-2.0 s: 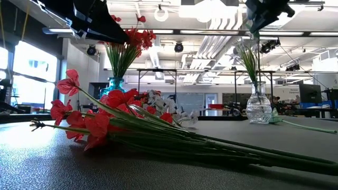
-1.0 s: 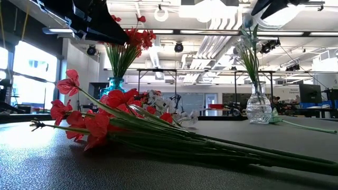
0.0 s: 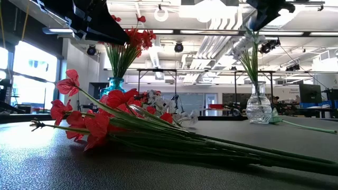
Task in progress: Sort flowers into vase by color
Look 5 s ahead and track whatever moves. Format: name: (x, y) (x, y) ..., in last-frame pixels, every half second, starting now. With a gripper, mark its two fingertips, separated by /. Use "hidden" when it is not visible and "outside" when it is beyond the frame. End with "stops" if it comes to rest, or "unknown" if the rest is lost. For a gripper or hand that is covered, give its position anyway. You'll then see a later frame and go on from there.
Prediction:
pale blue rose: (256, 58) (249, 64) (242, 67) (245, 65) stops
white flower bunch: (170, 112) (170, 112) (170, 112) (170, 112) (170, 112) (170, 112) (170, 112) (177, 113) (207, 118) (237, 118) (235, 120)
left gripper: (126, 43)/(129, 39) (126, 43)/(129, 39) (125, 45)/(129, 40) (122, 47)/(127, 41) (123, 37)/(128, 30) (112, 44)/(116, 37) (100, 51)/(104, 43) (94, 54)/(99, 46) (96, 52)/(101, 43) (99, 50)/(104, 42) (101, 52)/(106, 44)
right gripper: (249, 29)/(255, 31) (255, 31)/(258, 31) (245, 28)/(253, 31) (241, 19)/(245, 28) (249, 24)/(241, 42) (220, 62)/(218, 74) (191, 99)/(195, 107) (183, 125)/(191, 128) (223, 127)/(227, 127) (247, 119)/(253, 119) (247, 113)/(255, 115)

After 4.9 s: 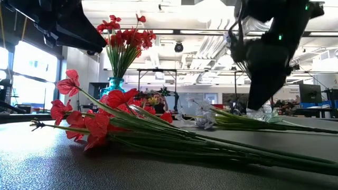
white flower bunch: (235, 120) (235, 120) (240, 60) (253, 21) (259, 11) (255, 28) (253, 52) (253, 61) stops
left gripper: (101, 52)/(106, 44) (101, 51)/(107, 43) (101, 51)/(107, 43) (103, 51)/(109, 44) (104, 51)/(109, 44) (104, 51)/(109, 44) (104, 51)/(109, 44) (104, 51)/(110, 43) (110, 44)/(116, 36) (115, 56)/(125, 50) (118, 82)/(134, 80)
right gripper: (248, 109)/(257, 110) (244, 130)/(250, 132) (236, 63)/(242, 66) (254, 22)/(256, 27) (259, 19)/(261, 23) (254, 33)/(256, 38) (249, 46)/(252, 51) (250, 46)/(253, 51) (250, 26)/(254, 31) (251, 20)/(255, 26) (257, 29)/(258, 36)

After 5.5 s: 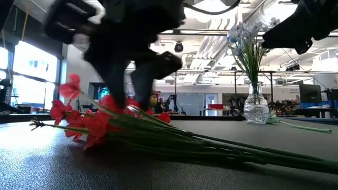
red flower bunch: (151, 131) (129, 133) (48, 120) (48, 120) (45, 120) (51, 120) (57, 119) (63, 118) (68, 118) stops
left gripper: (121, 109)/(144, 111) (84, 123)/(98, 119) (35, 86)/(49, 85) (33, 65)/(37, 63) (27, 119)/(34, 118) (34, 115)/(43, 114) (40, 111)/(53, 110) (46, 107)/(63, 106) (43, 125)/(60, 126) (47, 111)/(51, 111) (50, 119)/(64, 119)
right gripper: (262, 37)/(261, 46) (262, 37)/(261, 46) (262, 37)/(261, 46) (264, 40)/(262, 49) (262, 46)/(262, 53) stops

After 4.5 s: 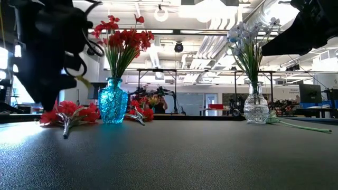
red flower bunch: (69, 117) (69, 117) (66, 117) (55, 116) (55, 116) (53, 117) (76, 78) (100, 39) (120, 7) (125, 4) (108, 13)
left gripper: (47, 111)/(51, 111) (50, 119)/(64, 119) (51, 122)/(60, 122) (31, 100)/(38, 100) (30, 111)/(49, 111) (41, 128)/(45, 128) (70, 86)/(73, 85) (99, 44)/(101, 41) (122, 10)/(124, 5) (127, 4)/(129, 1) (108, 25)/(110, 22)

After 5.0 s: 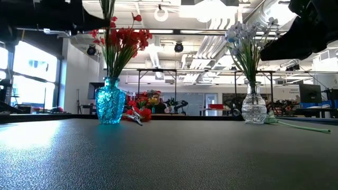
small white flower bunch: (249, 66) (249, 66) (249, 66) (249, 66) (249, 66) (249, 66) (249, 66) (249, 66) (249, 66) (243, 65) (233, 63)
red flower bunch: (108, 13) (112, 34) (110, 48) (110, 49) (110, 48) (110, 47) stops
white tulip: (286, 122) (286, 122) (286, 122) (286, 122) (286, 122) (286, 122) (286, 122) (286, 122) (284, 120) (274, 113) (250, 99)
clear glass vase: (254, 105) (254, 105) (254, 105) (254, 105) (254, 105) (254, 105) (254, 105) (254, 105) (254, 105) (250, 104) (244, 104)
left gripper: (108, 25)/(110, 22) (112, 43)/(114, 39) (112, 46)/(113, 42) (107, 44)/(109, 38) (96, 45)/(102, 38) (96, 56)/(101, 49) (95, 68)/(101, 61) (87, 86)/(93, 79) (80, 87)/(86, 79) (82, 75)/(88, 66) (96, 56)/(98, 44)
right gripper: (260, 52)/(261, 60) (258, 49)/(260, 56) (260, 49)/(260, 56) (260, 49)/(261, 56) (261, 54)/(262, 61) (270, 79)/(273, 83) (279, 104)/(283, 106) (276, 116)/(281, 115) (281, 118)/(286, 118) (288, 109)/(292, 110) (277, 83)/(282, 85)

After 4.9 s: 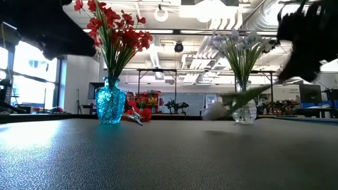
pale blue rose: (247, 66) (247, 66) (247, 66) (247, 66) (247, 66) (247, 66) (247, 66) (248, 65) (251, 63) (257, 56) (260, 52)
white flower bunch: (248, 62) (248, 62) (248, 62) (248, 62) (248, 62) (248, 62) (249, 62) (249, 61) (253, 58) (261, 48) (266, 41)
white tulip: (251, 95) (249, 113) (247, 127) (244, 89) (241, 12) (256, 9) (253, 23) (244, 42) (242, 56) stops
left gripper: (93, 56)/(96, 43) (107, 58)/(109, 45) (117, 59)/(120, 46) (117, 59)/(118, 46) (115, 59)/(117, 46) (116, 59)/(118, 47) (117, 59)/(118, 47) (117, 59)/(118, 47) (117, 59)/(118, 47) (120, 59)/(123, 47) (124, 59)/(127, 47)
right gripper: (278, 79)/(283, 80) (270, 102)/(280, 104) (263, 124)/(276, 126) (252, 95)/(257, 97) (240, 13)/(243, 17) (254, 5)/(257, 9) (248, 15)/(251, 20) (236, 30)/(241, 34) (232, 28)/(239, 32) outside outside

